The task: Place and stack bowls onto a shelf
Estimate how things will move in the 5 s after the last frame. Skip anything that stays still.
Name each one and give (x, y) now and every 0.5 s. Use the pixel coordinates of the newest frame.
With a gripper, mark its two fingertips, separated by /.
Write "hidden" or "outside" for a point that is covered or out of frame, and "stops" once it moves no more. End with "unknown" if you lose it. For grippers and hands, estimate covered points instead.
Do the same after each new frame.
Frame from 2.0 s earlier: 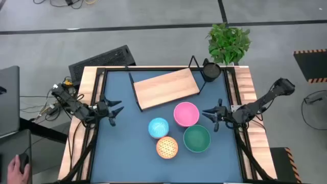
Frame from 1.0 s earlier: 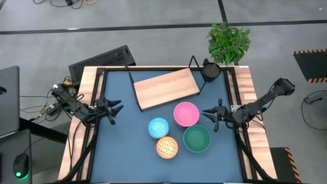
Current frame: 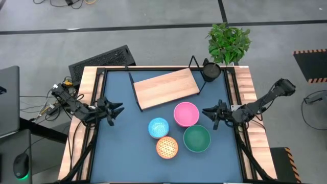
robot's left gripper: (123, 104)/(124, 108) (123, 104)/(124, 108) (119, 100)/(119, 103) (120, 101)/(120, 105) (123, 104)/(125, 109) (124, 105)/(125, 110) (124, 105)/(126, 110) (126, 105)/(128, 110) stops
robot's right gripper: (202, 111)/(202, 109) (202, 108)/(202, 106) (204, 99)/(205, 97) (205, 99)/(206, 97) (195, 106)/(200, 100) (192, 106)/(197, 100) (190, 108)/(195, 102) (190, 107)/(194, 102) (192, 105)/(192, 104) stops

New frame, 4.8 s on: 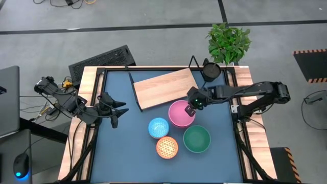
pink bowl: (182, 113) (180, 109) (173, 96) (168, 85) (173, 83) (177, 81) stops
robot's right gripper: (188, 103)/(188, 103) (187, 100)/(187, 100) (178, 85)/(178, 85) (178, 75)/(179, 75) (185, 76)/(186, 75) (186, 75)/(186, 75) (183, 76)/(186, 74) (181, 77)/(185, 73) (184, 104)/(187, 99) (188, 110)/(191, 105) (190, 112)/(192, 108)

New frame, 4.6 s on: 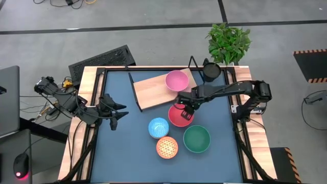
red bowl: (181, 114) (182, 114) (183, 113) (182, 104) (178, 82) (178, 79) stops
robot's right gripper: (188, 110)/(191, 106) (190, 112)/(192, 109) (191, 111)/(191, 110) (188, 96)/(188, 96) (185, 73)/(186, 73) (186, 73)/(186, 73) (186, 71)/(187, 70) (184, 71)/(185, 69) (182, 66)/(182, 66) (182, 68)/(182, 68) (183, 66)/(184, 66)

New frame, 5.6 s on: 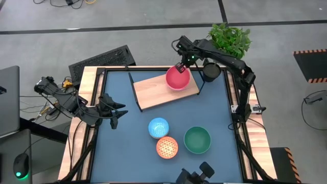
green bowl: (197, 140) (197, 140) (197, 140) (197, 140) (197, 140) (197, 140) (197, 140) (197, 140) (197, 138) (197, 134) (193, 117)
robot's right gripper: (184, 65)/(184, 65) (184, 67)/(184, 67) (181, 68)/(181, 68) (189, 83)/(189, 83) (210, 90)/(210, 90) (207, 108)/(207, 108) (203, 123)/(205, 118) (201, 129)/(204, 122) (201, 126)/(202, 125) (200, 123)/(200, 123) (200, 118)/(200, 117)

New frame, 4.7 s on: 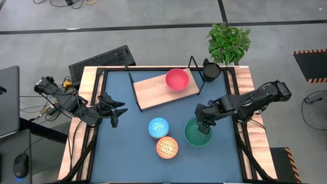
green bowl: (198, 132) (189, 108) (181, 84) (177, 75) (178, 77) stops
robot's right gripper: (201, 121)/(201, 121) (191, 107)/(191, 107) (185, 73)/(186, 73) (185, 71)/(185, 71) (187, 72)/(187, 72) (186, 72)/(187, 71) (188, 70)/(188, 70) (188, 73)/(189, 72) (194, 78)/(195, 78) (206, 106)/(207, 104) (203, 118)/(207, 114)

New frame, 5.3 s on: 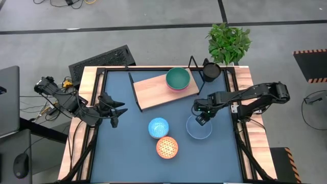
slate blue bowl: (199, 126) (191, 117) (186, 94) (183, 74) (179, 74) (179, 77) stops
robot's right gripper: (205, 119)/(207, 116) (198, 115)/(198, 115) (192, 84)/(193, 84) (189, 70)/(189, 69) (187, 70)/(188, 70) (186, 72)/(188, 71) (186, 66)/(188, 65) (172, 93)/(173, 90) (165, 112)/(165, 108) (161, 116)/(162, 113) (158, 118)/(159, 114)

